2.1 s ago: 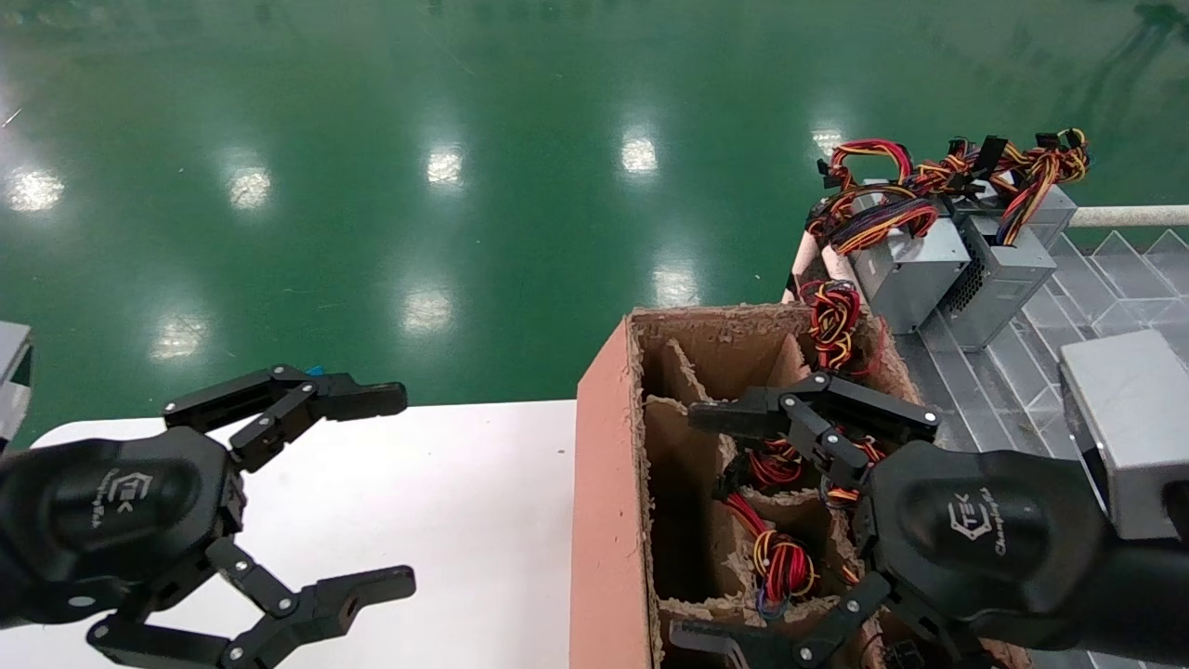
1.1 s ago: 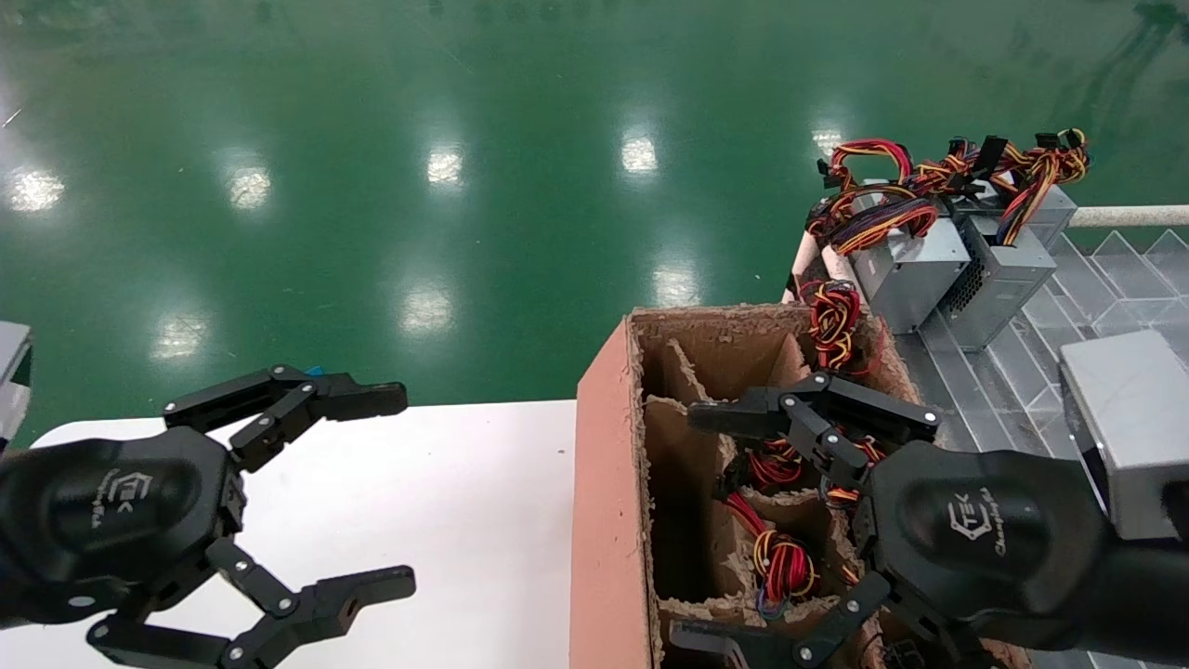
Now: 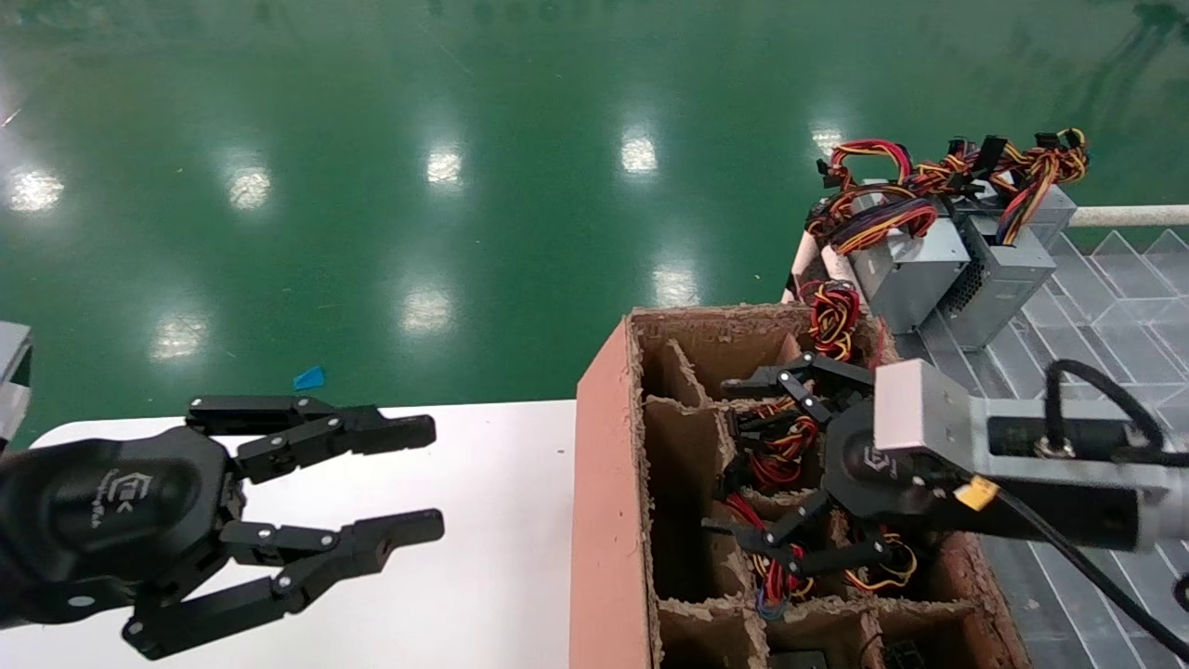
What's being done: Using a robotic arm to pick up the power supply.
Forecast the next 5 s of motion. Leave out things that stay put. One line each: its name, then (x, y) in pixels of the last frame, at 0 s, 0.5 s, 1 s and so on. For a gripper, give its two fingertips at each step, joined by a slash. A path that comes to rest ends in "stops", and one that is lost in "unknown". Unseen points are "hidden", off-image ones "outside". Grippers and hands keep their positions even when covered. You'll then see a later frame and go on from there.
gray power supply with colored cables: (778, 563) (778, 563) (778, 563) (778, 563) (780, 533) (782, 482) (784, 431) (925, 326) (1066, 222) (1133, 219) (1168, 322)
left gripper: (433, 429)/(442, 524) (437, 449)/(442, 501) (440, 465)/(442, 483) stops
right gripper: (721, 387)/(702, 526) (715, 421)/(703, 529) (710, 451)/(705, 528) (711, 465)/(708, 511) (721, 393)/(718, 424) (738, 263)/(733, 291) (754, 134)/(747, 158) outside outside outside outside

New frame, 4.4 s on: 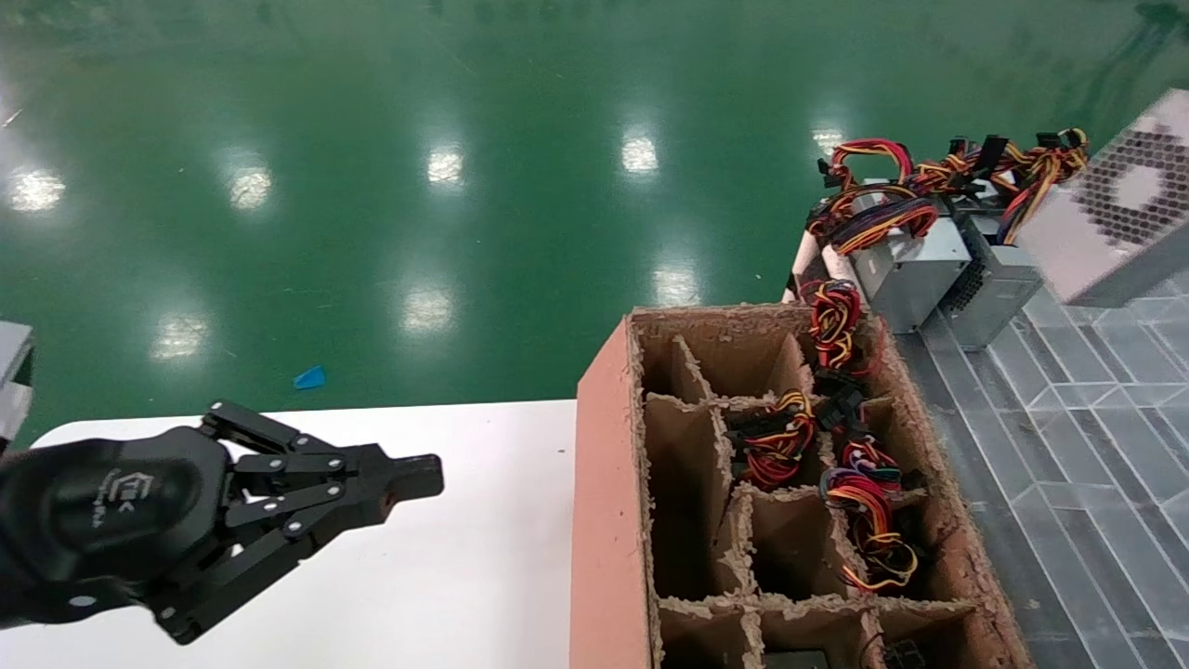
gray power supply with colored cables: (1126, 199) (1161, 302) (1174, 288) (1109, 268) (1102, 255) (1105, 268) (1098, 265) (1077, 265) stops
right gripper: outside outside outside outside outside outside outside (1182, 85)/(1185, 102) (1179, 84)/(1172, 102) (1181, 43)/(1175, 87) (1163, 22)/(1108, 101)

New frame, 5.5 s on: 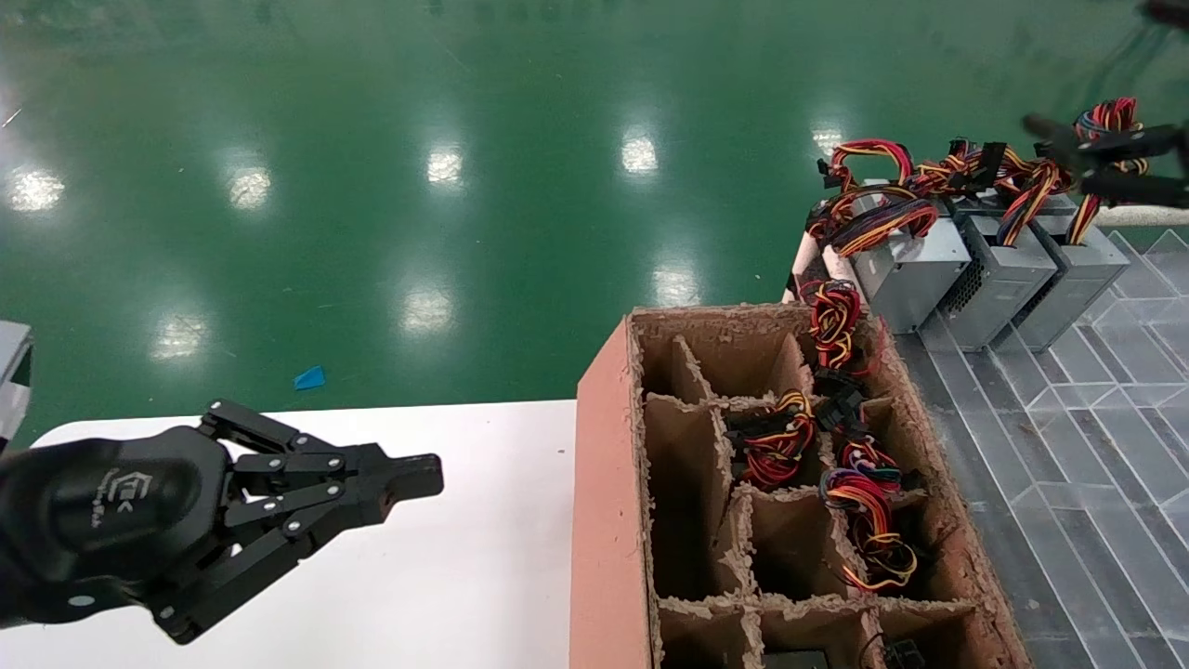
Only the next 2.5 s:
left gripper: (440, 465)/(442, 483) (440, 463)/(442, 483) (437, 442)/(444, 507) (420, 413)/(430, 551) (412, 403)/(421, 568) (406, 397)/(414, 579)
right gripper: (1141, 7)/(1024, 123) (973, 82)/(886, 195) (804, 232)/(760, 385) (693, 415)/(703, 622) (678, 437)/(683, 654) (687, 418)/(673, 636)

